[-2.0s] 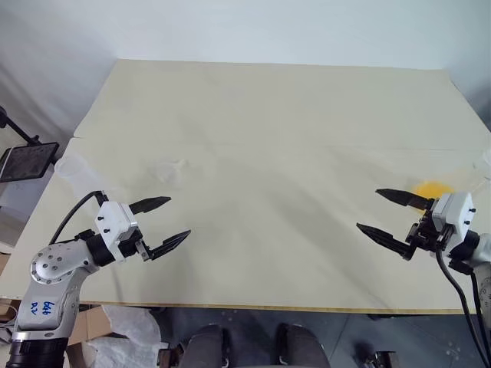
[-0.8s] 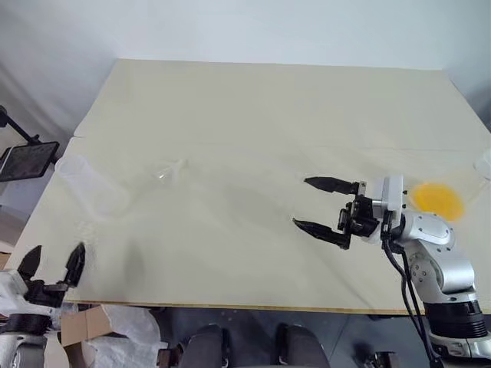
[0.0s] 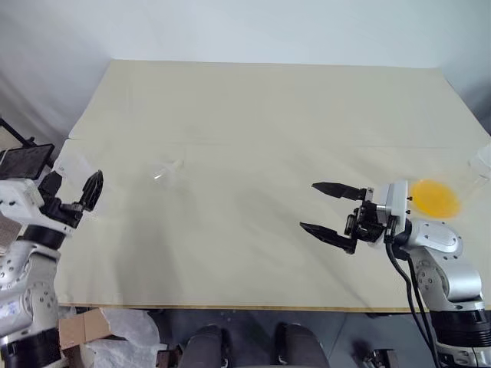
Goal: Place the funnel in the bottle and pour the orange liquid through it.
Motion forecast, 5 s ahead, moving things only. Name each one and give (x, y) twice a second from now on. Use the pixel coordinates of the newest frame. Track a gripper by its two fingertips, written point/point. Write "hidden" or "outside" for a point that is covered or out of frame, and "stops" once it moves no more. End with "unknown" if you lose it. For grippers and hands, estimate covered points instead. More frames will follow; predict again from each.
translucent white plastic bottle: (93, 186) (94, 184) (92, 185) (164, 163) (277, 178) (281, 177) (286, 177) stops
left gripper: (59, 170)/(101, 170) (71, 165)/(100, 165) (68, 168)/(97, 168) (159, 142)/(173, 158) (282, 156)/(291, 176) (264, 154)/(275, 178) (246, 152)/(260, 179) (209, 162)/(227, 190) (170, 176)/(195, 194) (151, 181)/(180, 190) (166, 175)/(184, 179)
right gripper: (311, 185)/(299, 223) (312, 184)/(299, 222) (313, 186)/(299, 223) (330, 192)/(313, 227) (391, 210)/(360, 241) (383, 205)/(353, 237) (375, 201)/(346, 233) (352, 193)/(329, 228) (329, 192)/(313, 229) (314, 192)/(302, 231) (313, 192)/(300, 232)

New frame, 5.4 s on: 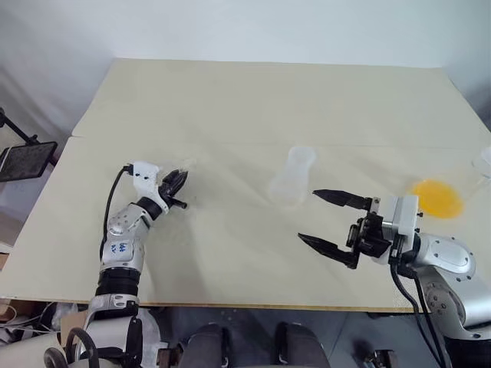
clear funnel: (177, 169) (194, 148) (270, 121) (292, 127) (297, 142) (300, 144) stops
clear carafe with orange liquid: (457, 182) (457, 182) (457, 182) (457, 182) (457, 182) (457, 182) (457, 182) (457, 182) (457, 182) (457, 178) (441, 166)
left gripper: (179, 170)/(187, 171) (192, 150)/(195, 152) (263, 124)/(264, 128) (287, 126)/(285, 138) (296, 134)/(292, 156) (269, 125)/(272, 164) (227, 162)/(235, 194) (220, 172)/(230, 202) (222, 173)/(233, 204) (221, 170)/(233, 202) (223, 166)/(236, 198)
right gripper: (312, 192)/(298, 234) (351, 182)/(326, 216) (386, 191)/(353, 217) (401, 197)/(365, 219) (412, 201)/(374, 219) (455, 200)/(409, 213) (486, 227)/(475, 232) (489, 197)/(477, 201) (489, 151)/(463, 156) (489, 145)/(464, 149) (463, 132)/(435, 136)

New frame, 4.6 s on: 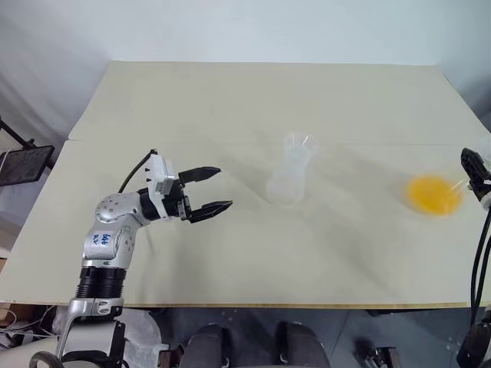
clear carafe with orange liquid: (457, 176) (437, 163) (378, 140) (363, 119) (360, 108) (357, 103) (360, 99) (364, 90) (364, 89) stops
left gripper: (221, 169)/(233, 202) (224, 165)/(236, 197) (228, 162)/(243, 193) (234, 164)/(249, 195) (240, 164)/(254, 197) (242, 163)/(256, 196) (242, 163)/(258, 195) (243, 166)/(259, 197) (243, 164)/(259, 196) (244, 163)/(260, 195) (245, 162)/(263, 193)
right gripper: (489, 143)/(464, 148) (456, 129)/(427, 133) (385, 104)/(355, 126) (346, 97)/(326, 130) (332, 96)/(320, 134) (324, 97)/(317, 137) (324, 97)/(319, 137) (325, 92)/(322, 133) stops

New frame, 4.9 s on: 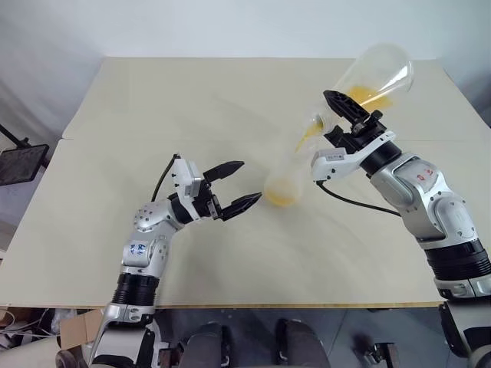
clear carafe with orange liquid: (365, 87) (367, 85) (367, 84) (366, 83) (367, 83) (368, 83) (369, 80) stops
left gripper: (245, 162)/(262, 193) (246, 160)/(264, 191) (247, 160)/(266, 191) (249, 159)/(268, 191) (250, 161)/(269, 192) (252, 161)/(271, 192) (252, 160)/(271, 190) stops

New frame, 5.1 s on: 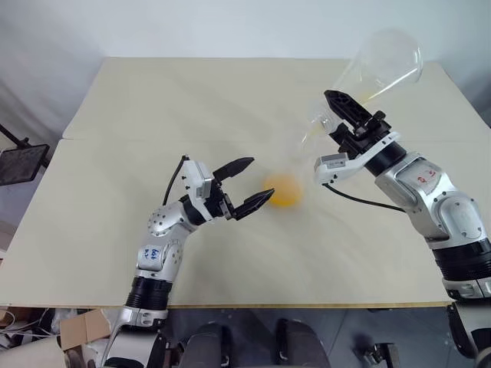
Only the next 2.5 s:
clear carafe with orange liquid: (371, 79) (373, 81) (401, 105) (450, 168) (440, 192) (445, 192)
right gripper: (324, 92)/(328, 133) (335, 82)/(329, 127) (391, 85)/(372, 122) (474, 134)/(457, 142) (477, 163)/(450, 163) (489, 148)/(481, 147)

